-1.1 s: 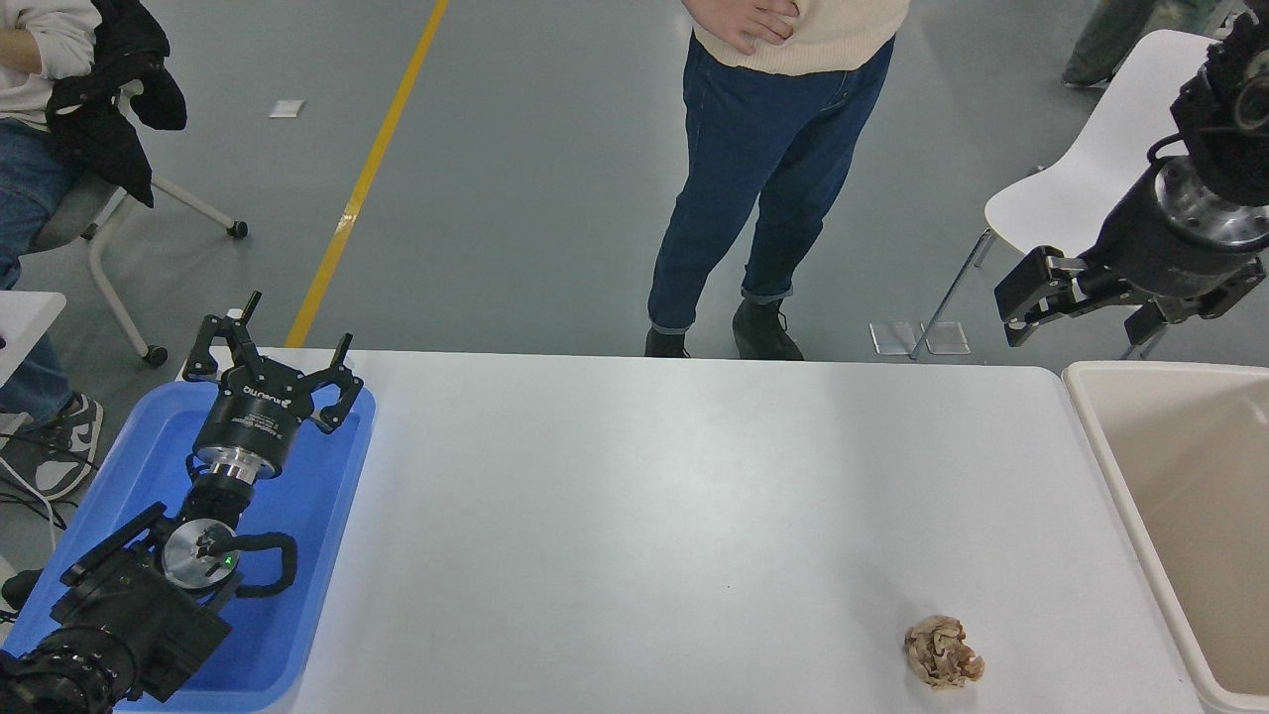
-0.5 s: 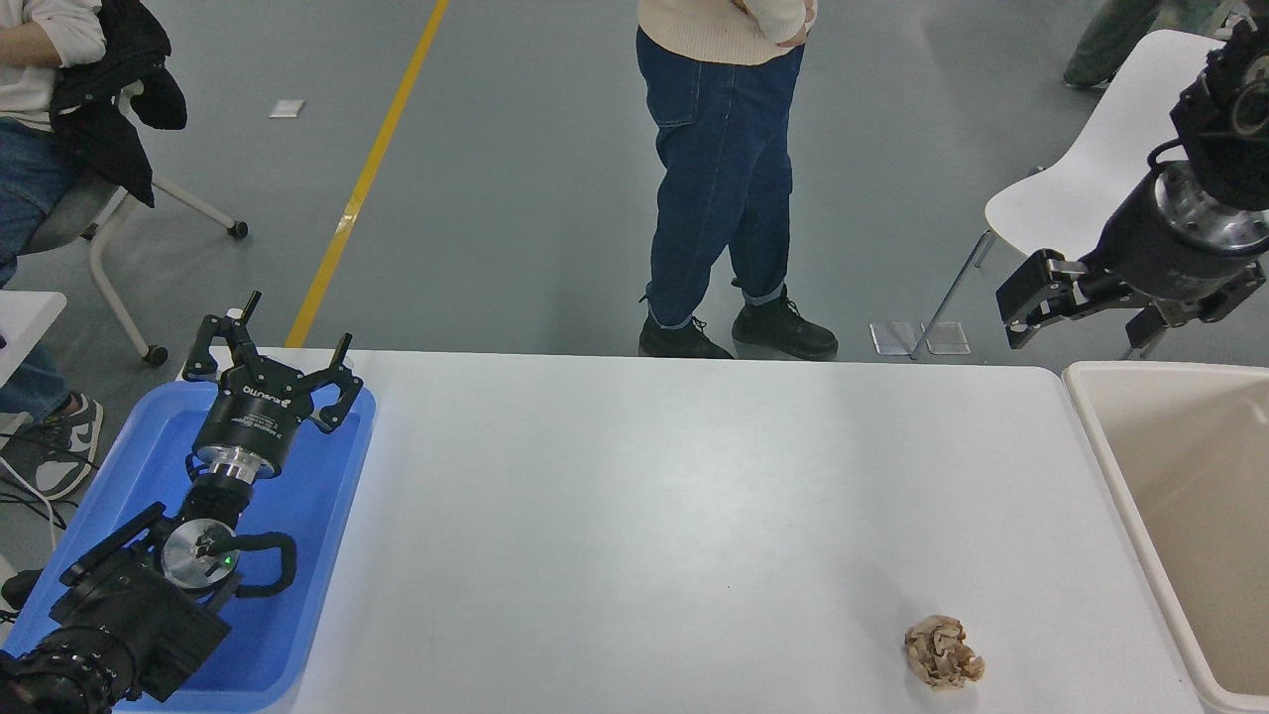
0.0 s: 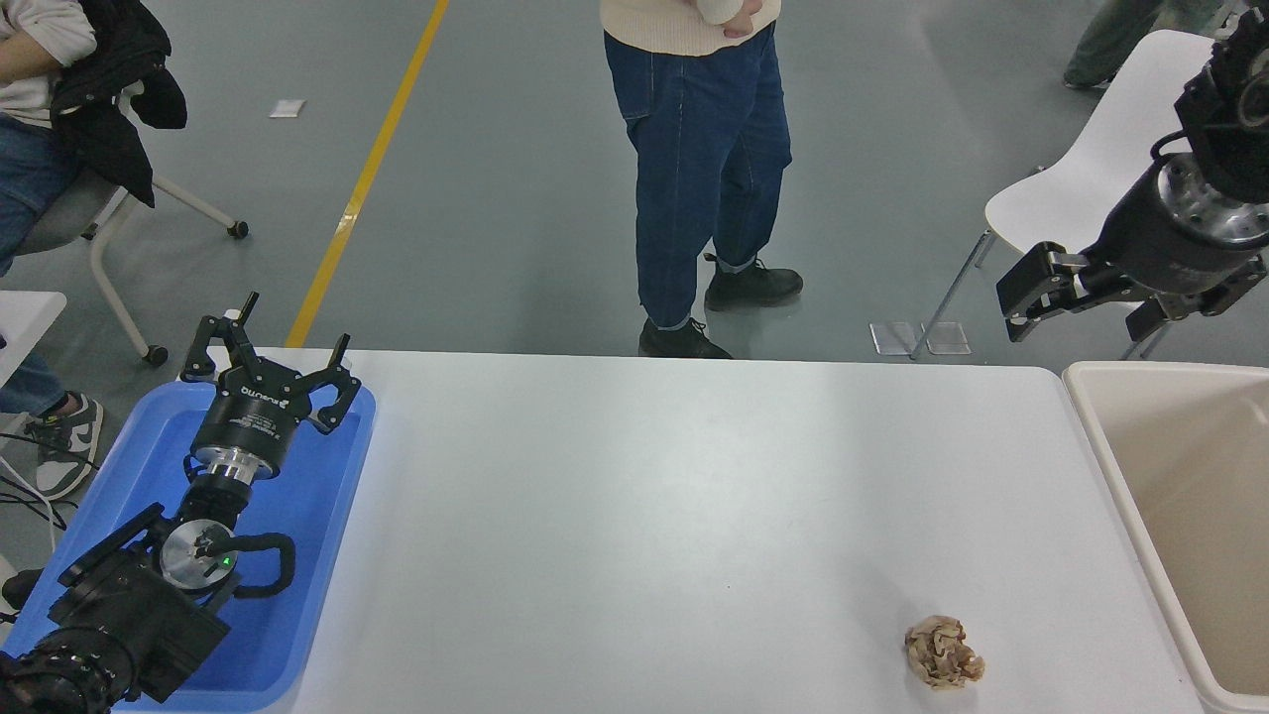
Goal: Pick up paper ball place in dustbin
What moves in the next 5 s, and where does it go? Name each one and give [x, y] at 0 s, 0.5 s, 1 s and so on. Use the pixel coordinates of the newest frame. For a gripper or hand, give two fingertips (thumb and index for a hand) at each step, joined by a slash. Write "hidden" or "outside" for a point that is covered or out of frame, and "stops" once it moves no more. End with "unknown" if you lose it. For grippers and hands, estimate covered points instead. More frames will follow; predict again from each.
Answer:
human hand on the left: [757, 6]/[749, 26] outside outside outside [872, 4]/[866, 20] [886, 4]/[872, 26] [872, 3]/[859, 18] [871, 2]/[859, 10] [875, 17]/[857, 23] [851, 45]/[833, 47] [833, 81]/[825, 96]
human hand on the right: outside outside outside outside outside outside [1018, 6]/[1019, 21] [1045, 10]/[1039, 38] [1053, 14]/[1042, 41] [1053, 26]/[1041, 49] [1059, 82]/[1056, 102]
robot's right gripper: [1019, 335]/[1131, 336] [1021, 332]/[1134, 333] [1017, 346]/[1128, 347] [1001, 466]/[1107, 472] [966, 545]/[1063, 555] [936, 614]/[1028, 628] [911, 627]/[998, 639] [904, 640]/[988, 645] [900, 652]/[967, 657] [931, 657]/[931, 657] [957, 633]/[957, 633]

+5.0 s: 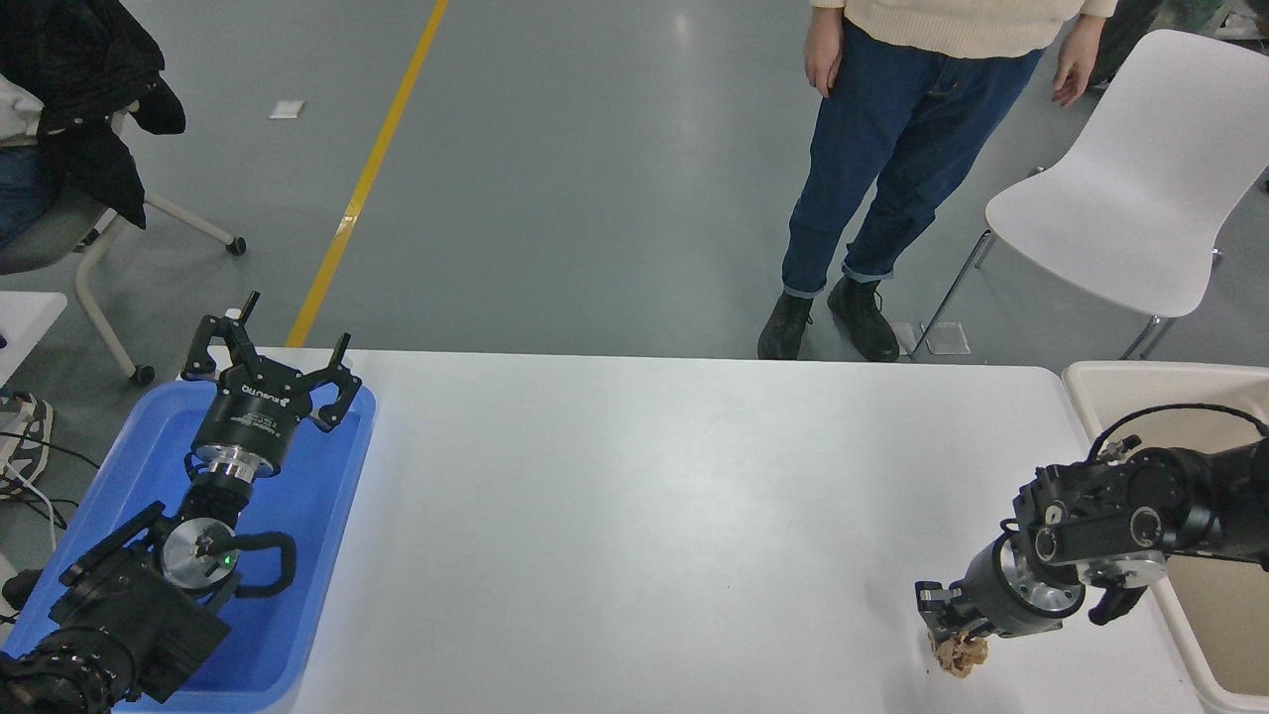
crumpled brown paper ball: [960, 645] [1021, 582] [1066, 430] [1115, 376] [1263, 422] hidden hidden hidden hidden hidden hidden
human hand on the left: [833, 81]/[825, 97] [852, 83]/[839, 99] [905, 114]/[891, 132] [1169, 148]/[1144, 162] [1263, 163]/[1219, 204] [1031, 261]/[992, 289] [984, 275]/[966, 293] [1025, 248]/[995, 260] [1009, 292]/[980, 307] [1003, 294]/[985, 311] [1111, 274]/[1097, 291]
human hand on the right: [1059, 83]/[1057, 103] [1061, 83]/[1053, 101] [1080, 99]/[1068, 117] [1194, 130]/[1193, 152] [1130, 248]/[1118, 270] [1124, 315]/[1132, 358] [1115, 339]/[1124, 361] [1148, 280]/[1156, 308] [1136, 307]/[1134, 339] [1146, 307]/[1140, 337] [1140, 319]/[1122, 345]
robot's right gripper: [958, 633]/[958, 633] [1018, 570]/[1018, 570] [1055, 422]/[1055, 422] [1097, 371]/[1097, 371] outside outside outside outside [1263, 453]/outside outside [1202, 376]/[1216, 453]

